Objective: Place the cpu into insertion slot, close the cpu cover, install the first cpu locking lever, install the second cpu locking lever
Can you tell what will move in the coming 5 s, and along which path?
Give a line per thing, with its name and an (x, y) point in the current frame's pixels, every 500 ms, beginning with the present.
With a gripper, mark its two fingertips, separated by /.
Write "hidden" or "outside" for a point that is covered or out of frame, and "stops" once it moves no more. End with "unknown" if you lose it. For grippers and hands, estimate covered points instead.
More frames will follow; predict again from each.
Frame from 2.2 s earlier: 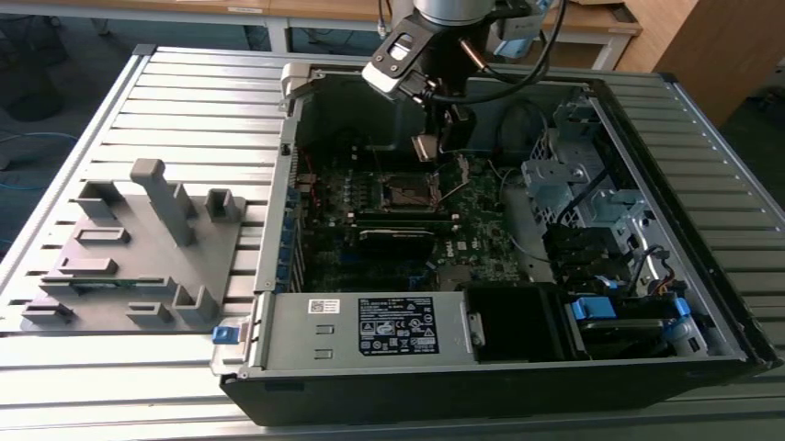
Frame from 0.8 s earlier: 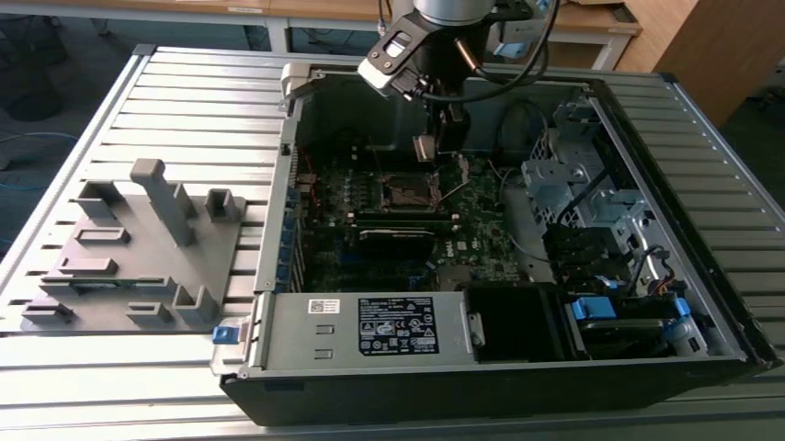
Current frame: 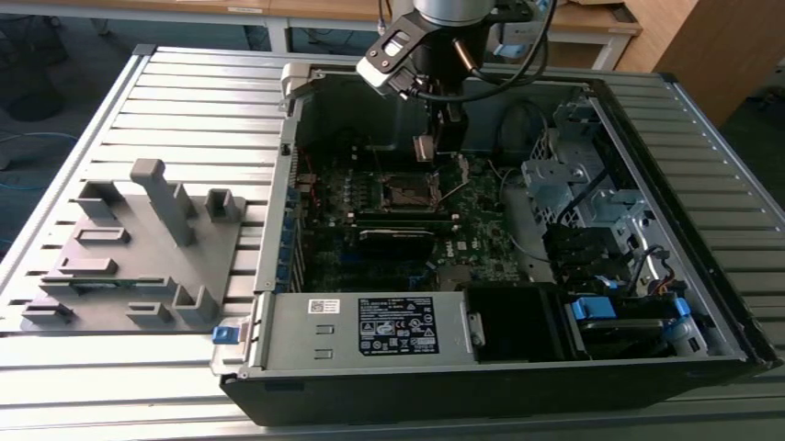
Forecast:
silver CPU chip: (429, 147) (427, 148) (424, 148) (422, 149) (420, 151) (420, 154) (420, 156) (419, 159) (419, 161) stops
gripper: (442, 164)/(437, 140) (437, 164)/(432, 140) (433, 164)/(428, 140) (433, 165)/(428, 141) (432, 169)/(427, 145) (431, 173)/(426, 149) (431, 174)/(426, 150) (431, 177)/(426, 153) (430, 181)/(425, 157) stops

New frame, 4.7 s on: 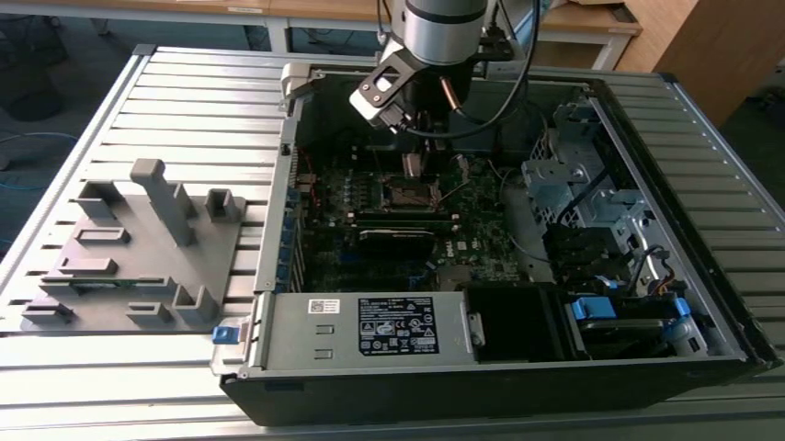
silver CPU chip: (418, 164) (417, 167) (416, 170) (415, 173) (414, 174) (413, 176) (412, 179) (411, 179) (410, 180) stops
gripper: (430, 182)/(425, 158) (429, 185)/(424, 161) (428, 188)/(423, 164) (426, 189)/(421, 165) (425, 189)/(420, 166) (423, 192)/(419, 168) (422, 195)/(418, 172) (422, 195)/(418, 172) (417, 196)/(413, 173) stops

